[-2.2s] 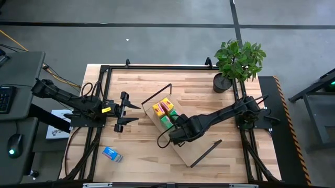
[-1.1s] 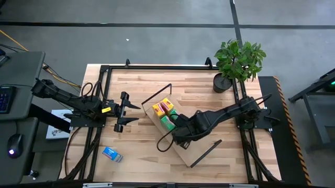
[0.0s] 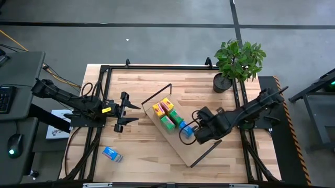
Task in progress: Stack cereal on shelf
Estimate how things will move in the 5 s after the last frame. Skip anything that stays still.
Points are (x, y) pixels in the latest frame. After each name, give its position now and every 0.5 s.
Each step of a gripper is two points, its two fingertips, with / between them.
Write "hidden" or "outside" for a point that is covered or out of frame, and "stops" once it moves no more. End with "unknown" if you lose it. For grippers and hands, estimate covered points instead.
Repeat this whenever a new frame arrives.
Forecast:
robot's left gripper: (141, 109)/(139, 118) (141, 109)/(139, 118) (141, 109)/(139, 118) (141, 109)/(139, 118) (141, 109)/(139, 118) (141, 109)/(139, 118) (141, 109)/(139, 118) (140, 114)/(137, 123) (138, 138)/(132, 146) (124, 148)/(119, 158) (117, 156)/(111, 165)
robot's right gripper: (203, 120)/(204, 119) (195, 124)/(195, 124) (194, 127)/(194, 127) (194, 130)/(194, 130) (194, 132)/(194, 132) (206, 122)/(206, 122) (186, 117)/(186, 117) (180, 120)/(180, 120) stops

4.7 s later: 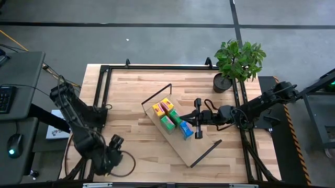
blue cereal box: hidden (112, 155) (112, 155) (112, 155) (112, 155) hidden hidden (166, 149) (175, 153) (178, 145) (178, 143)
robot's left gripper: (119, 153)/(113, 162) (116, 153)/(110, 162) (113, 150)/(108, 158) (114, 151)/(109, 159) (115, 151)/(110, 160) (114, 154)/(111, 159) (141, 149)/(138, 154) (164, 149)/(160, 152) (175, 149)/(170, 151) (177, 144)/(172, 147) (176, 142)/(171, 145)
robot's right gripper: (180, 118)/(180, 118) (180, 118)/(180, 118) (180, 118)/(180, 118) (179, 119)/(179, 119) (179, 119)/(179, 119) (179, 119)/(179, 119) (179, 119)/(179, 119) (187, 120)/(187, 120) (192, 125)/(192, 125) stops

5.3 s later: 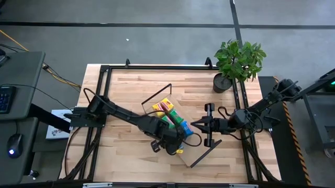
robot's left gripper: (176, 139)/(172, 142) (177, 137)/(171, 142) (178, 137)/(171, 141) (178, 137)/(171, 141) (180, 136)/(173, 141) (173, 128)/(166, 134) (158, 125)/(154, 132) (150, 130)/(150, 130) (147, 122)/(147, 122) stops
robot's right gripper: (191, 124)/(191, 124) (191, 124)/(191, 124) (191, 125)/(191, 125) (191, 125)/(191, 125) (190, 125)/(190, 125) (190, 125)/(190, 125) (189, 125)/(189, 125) (182, 130)/(182, 130) (183, 152)/(183, 152) (186, 152)/(186, 152) (184, 152)/(184, 152)

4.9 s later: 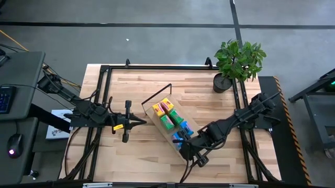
robot's left gripper: (147, 122)/(147, 122) (147, 122)/(147, 122) (147, 122)/(147, 122) (147, 122)/(147, 122) (147, 122)/(147, 122) (138, 125)/(138, 125) (128, 122)/(128, 122) (133, 119)/(133, 119) (131, 117)/(131, 117) (132, 113)/(132, 113) (132, 113)/(132, 113)
robot's right gripper: (184, 151)/(184, 151) (184, 152)/(184, 152) (183, 145)/(183, 145) (179, 149)/(179, 149) (176, 146)/(176, 146) (176, 150)/(176, 150) (184, 139)/(184, 139) (184, 138)/(184, 138) (191, 140)/(191, 140) (197, 124)/(197, 124) (202, 107)/(202, 107)

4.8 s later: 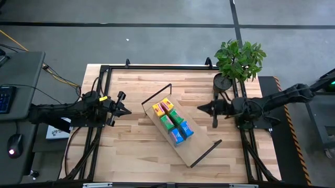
robot's left gripper: (132, 113)/(132, 113) (132, 113)/(132, 113) (132, 113)/(132, 113) (132, 113)/(132, 113) (132, 113)/(132, 114) (132, 114)/(132, 114) (123, 117)/(123, 117) stops
robot's right gripper: (197, 108)/(197, 108) (206, 111)/(206, 111) (209, 108)/(209, 108) (211, 110)/(211, 110) stops

